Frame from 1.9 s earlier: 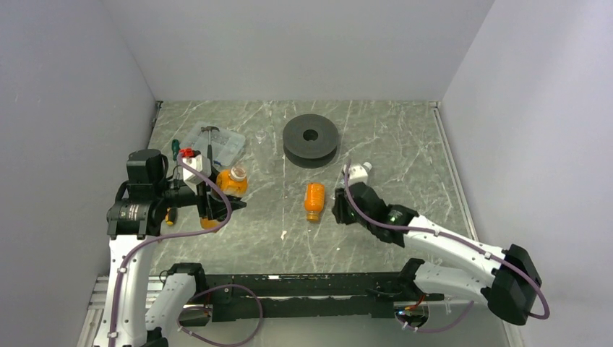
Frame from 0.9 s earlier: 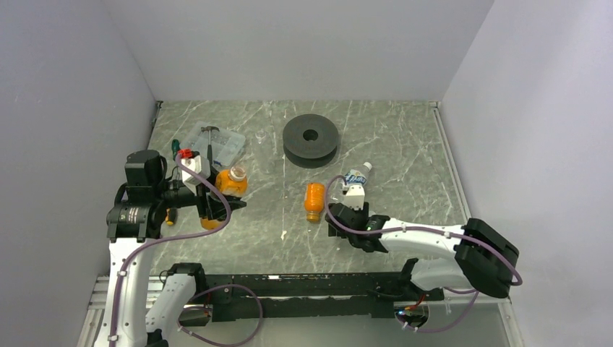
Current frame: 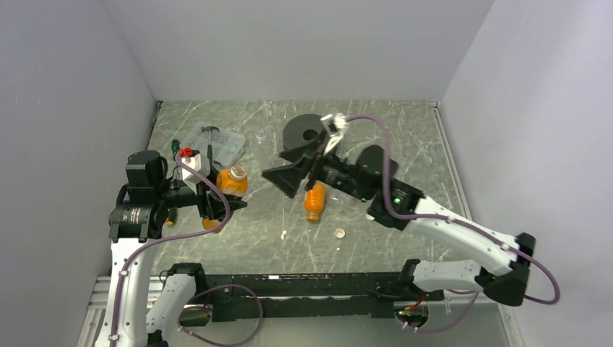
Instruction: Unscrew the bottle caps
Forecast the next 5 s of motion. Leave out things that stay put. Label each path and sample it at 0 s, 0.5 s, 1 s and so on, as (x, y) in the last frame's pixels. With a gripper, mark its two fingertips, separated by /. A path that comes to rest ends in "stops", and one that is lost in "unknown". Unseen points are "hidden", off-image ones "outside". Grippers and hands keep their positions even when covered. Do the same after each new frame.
tall orange bottle with dark label: (224, 198) (226, 199) (230, 199) (239, 195) (278, 165) (285, 166) stops
robot's left gripper: (244, 188)/(247, 202) (244, 189)/(247, 203) (244, 189)/(247, 203) (240, 182)/(248, 210) (233, 186)/(246, 206) stops
robot's right gripper: (263, 172)/(279, 154) (228, 173)/(239, 157) (225, 175)/(231, 168) (235, 172)/(242, 165) (274, 142)/(282, 137) (276, 147)/(283, 142) (277, 148)/(293, 141) (276, 146)/(301, 136) (292, 167)/(320, 160) (299, 199)/(326, 191) (303, 205)/(323, 199)

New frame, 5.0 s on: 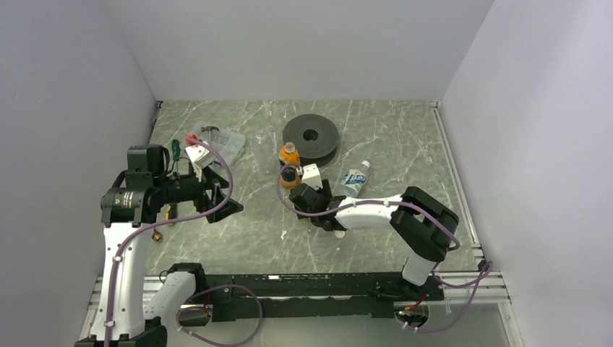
short orange bottle: (311, 203) (305, 210) (282, 207) (248, 204) (233, 206) (226, 207) (226, 202) (224, 188) (224, 176) stops
orange bottle cap: (311, 220) (306, 229) (290, 230) (265, 224) (252, 223) (245, 220) (245, 204) (239, 177) (233, 160) stops
robot's left gripper: (230, 184)/(243, 206) (231, 185)/(243, 209) (229, 184)/(239, 218) (224, 181)/(229, 213) (224, 185)/(226, 212) (225, 192)/(226, 212) (220, 187)/(225, 210) (222, 182)/(234, 202) (221, 176)/(234, 189) stops
robot's right gripper: (303, 205)/(322, 200) (297, 216)/(312, 210) (279, 218)/(292, 208) (237, 211)/(246, 199) (227, 218)/(234, 207) (220, 217)/(226, 209) (229, 190)/(246, 174) (248, 159)/(271, 142) (265, 165)/(292, 153) (300, 174)/(330, 165) (245, 152)/(274, 142)

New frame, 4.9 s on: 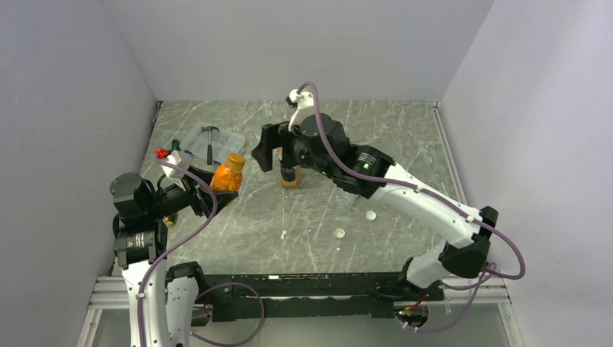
short orange bottle: (227, 176) (225, 170) (224, 168) (225, 167) (231, 175) (233, 175) (225, 165) (222, 165) (223, 165) (228, 171) (234, 182)
orange bottle cap: (236, 160) hidden hidden hidden hidden (237, 153) (232, 148) hidden hidden hidden (245, 151)
robot's left gripper: (225, 177)/(236, 191) (224, 168)/(235, 182) (223, 165)/(234, 179) (225, 164)/(235, 179) (236, 169)/(241, 188) (238, 171)/(243, 191) (224, 158)/(237, 177) (222, 156)/(236, 175) (222, 158)/(236, 176) (230, 164)/(240, 184) (238, 178)/(243, 201)
robot's right gripper: (253, 152)/(282, 143) (222, 143)/(246, 133) (218, 143)/(229, 139) (216, 144)/(227, 139) (218, 155)/(220, 145) (222, 162)/(231, 138) (228, 137)/(253, 120) (214, 151)/(233, 139) (218, 145)/(229, 138) (223, 154)/(231, 144) (241, 157)/(241, 145)

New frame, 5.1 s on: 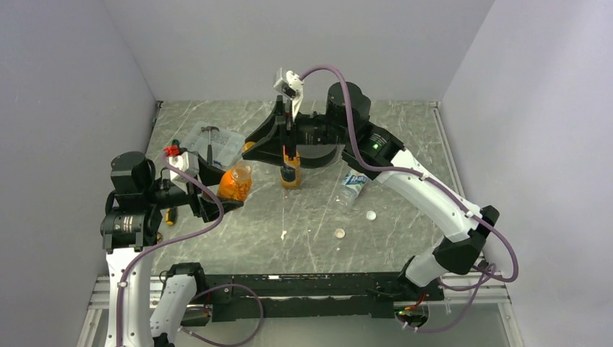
short orange bottle: (235, 183) (232, 184) (233, 181) (233, 181) (234, 183) (234, 183) (236, 184) (242, 185) (256, 186) (260, 193) (260, 193)
orange bottle cap: (250, 149) hidden hidden (301, 224) stops
robot's left gripper: (238, 178)/(243, 201) (234, 177)/(242, 200) (234, 175)/(242, 197) (234, 177)/(242, 198) (235, 178)/(242, 200) (236, 178)/(242, 199) (236, 177)/(243, 199) (234, 176)/(244, 205) (222, 185)/(239, 205) (208, 182)/(231, 195) (208, 181)/(231, 196)
robot's right gripper: (243, 153)/(245, 141) (288, 202)/(295, 194) (292, 215)/(300, 208) (288, 218)/(306, 205) (275, 168)/(294, 147) (240, 180)/(254, 157) (229, 180)/(239, 162) (234, 177)/(242, 164) (251, 186)/(260, 175) (250, 189)/(259, 180) (249, 190)/(262, 180)

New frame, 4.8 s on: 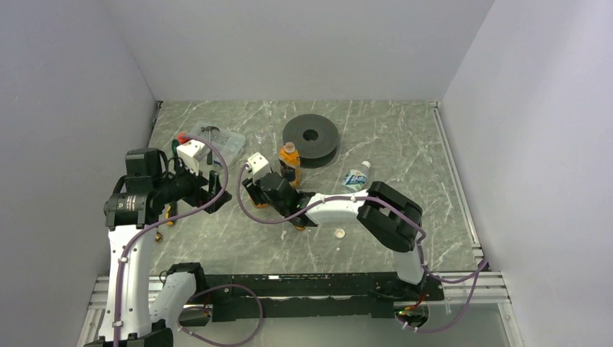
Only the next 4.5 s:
robot's left gripper: (208, 181)/(231, 196) (210, 181)/(232, 196) (209, 176)/(231, 191) (208, 177)/(230, 192) (208, 178)/(230, 194) (206, 191)/(230, 200) (201, 181)/(225, 187) (195, 179)/(218, 180) (196, 177)/(219, 179) (201, 168)/(225, 172)
robot's right gripper: (249, 187)/(259, 179) (247, 188)/(266, 174) (276, 165)/(303, 153) (342, 162)/(370, 167) (350, 178)/(377, 185) (382, 169)/(408, 181) (424, 172)/(447, 192) (411, 170)/(435, 184) (397, 173)/(423, 181) (399, 167)/(425, 175)

